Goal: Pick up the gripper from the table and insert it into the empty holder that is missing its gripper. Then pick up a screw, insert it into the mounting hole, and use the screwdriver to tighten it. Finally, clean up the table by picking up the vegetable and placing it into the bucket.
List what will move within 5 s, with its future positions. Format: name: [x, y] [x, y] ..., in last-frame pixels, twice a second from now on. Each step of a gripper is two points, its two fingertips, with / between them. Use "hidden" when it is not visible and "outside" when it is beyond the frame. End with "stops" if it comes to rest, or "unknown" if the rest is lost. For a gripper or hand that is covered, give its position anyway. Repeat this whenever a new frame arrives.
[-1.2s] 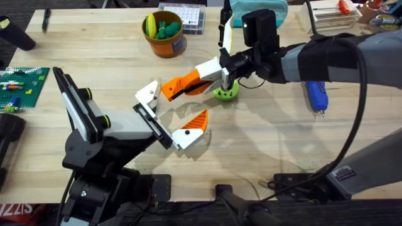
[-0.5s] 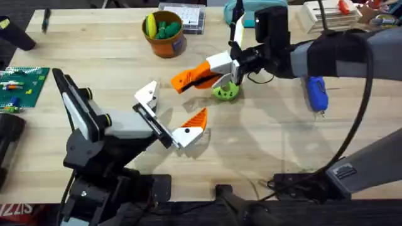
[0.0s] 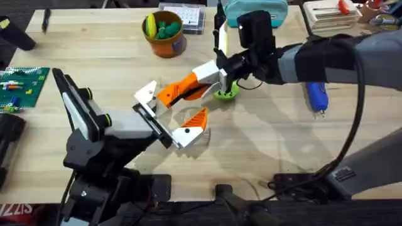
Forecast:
orange gripper finger piece: [171, 94] [165, 91] [163, 90] [161, 90] [160, 90] [160, 90] [161, 90] [162, 91] stops
robot's right gripper: [182, 92]/[182, 92] [173, 87]/[173, 87] [171, 86]/[171, 86] [166, 90]/[166, 90] [161, 90]/[161, 90] [160, 90]/[160, 90] [157, 89]/[161, 95] [156, 88]/[163, 96] [160, 82]/[167, 93] [160, 76]/[171, 92] [170, 72]/[177, 89]

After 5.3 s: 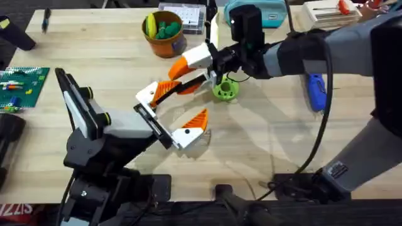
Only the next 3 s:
robot's right gripper: [171, 77]/[176, 89] [172, 84]/[173, 85] [168, 86]/[168, 86] [158, 91]/[163, 96] [156, 87]/[165, 98] [162, 66]/[172, 82] [190, 24]/[196, 43]

